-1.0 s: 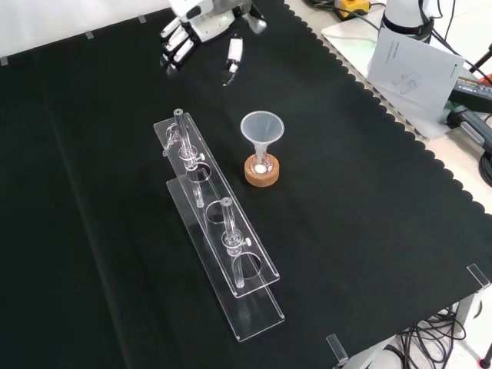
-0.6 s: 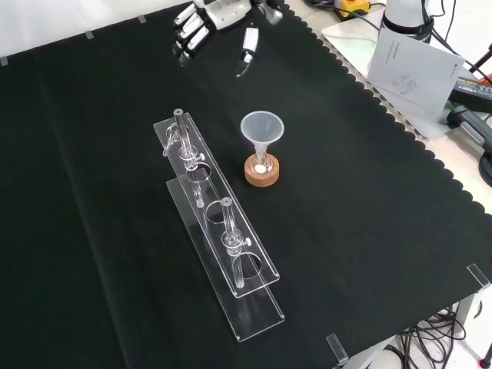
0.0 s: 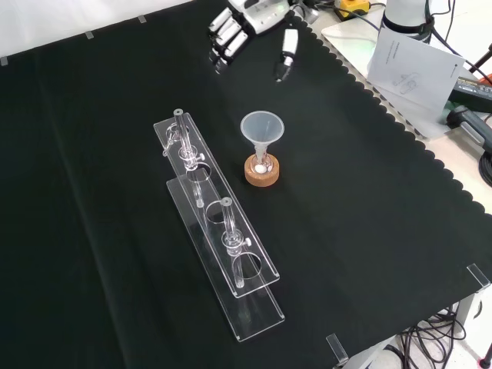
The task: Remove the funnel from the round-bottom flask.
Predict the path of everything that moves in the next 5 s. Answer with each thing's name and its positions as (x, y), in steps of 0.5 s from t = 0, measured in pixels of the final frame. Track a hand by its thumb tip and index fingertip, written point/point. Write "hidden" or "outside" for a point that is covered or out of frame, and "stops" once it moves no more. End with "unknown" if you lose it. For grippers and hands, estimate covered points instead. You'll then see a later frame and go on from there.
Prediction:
translucent plastic funnel: (262, 133) (262, 133) (262, 133) (262, 133) (262, 133) (262, 133) (262, 133) (262, 133) (261, 134) (263, 128) (265, 120)
white five-fingered robot hand: (278, 80)/(218, 72) (298, 90)/(231, 85) (305, 101)/(238, 100) (304, 111)/(238, 112) (304, 121)/(238, 124) (302, 130)/(238, 135) (299, 136)/(235, 143) (294, 140)/(232, 148) (287, 139)/(230, 148) (286, 134)/(231, 138) (286, 127)/(233, 126)

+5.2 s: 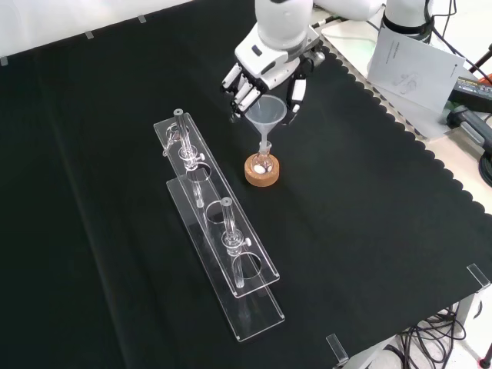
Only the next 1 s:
translucent plastic funnel: (265, 117) (269, 101) (271, 91)
white five-fingered robot hand: (286, 124)/(234, 121) (289, 110)/(236, 102) (291, 101)/(238, 91)

